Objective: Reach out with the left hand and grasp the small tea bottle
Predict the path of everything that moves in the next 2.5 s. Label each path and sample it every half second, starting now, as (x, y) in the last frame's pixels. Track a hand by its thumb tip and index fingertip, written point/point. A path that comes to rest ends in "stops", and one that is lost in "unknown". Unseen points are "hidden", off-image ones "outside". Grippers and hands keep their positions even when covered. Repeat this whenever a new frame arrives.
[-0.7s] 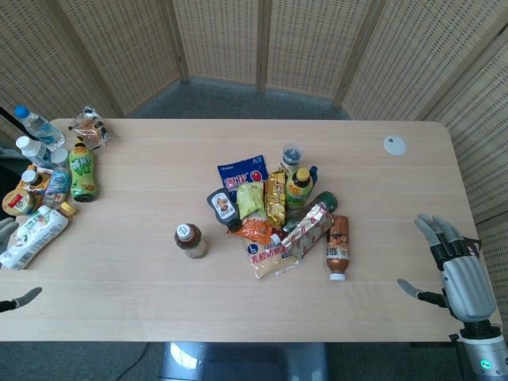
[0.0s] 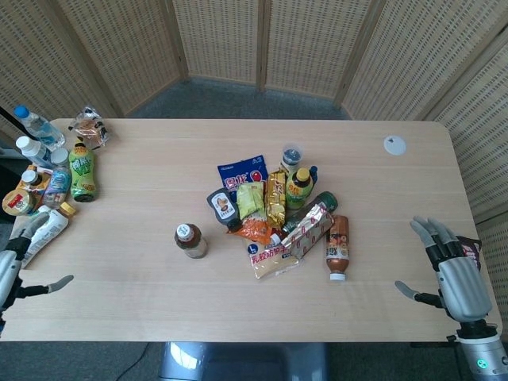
small tea bottle with white cap: (191, 241) (191, 241) (191, 241) (192, 242) (190, 241) (175, 229)
left robot hand: (73, 276)/(48, 214) (139, 268)/(124, 211) (183, 262)/(170, 208) (206, 257)/(192, 214) (211, 248)/(198, 227) (202, 233)/(190, 218)
right robot hand: (395, 282)/(410, 221) (398, 281)/(415, 220) (399, 280)/(416, 219) (402, 278)/(421, 216) (407, 276)/(429, 214) (406, 277)/(429, 214)

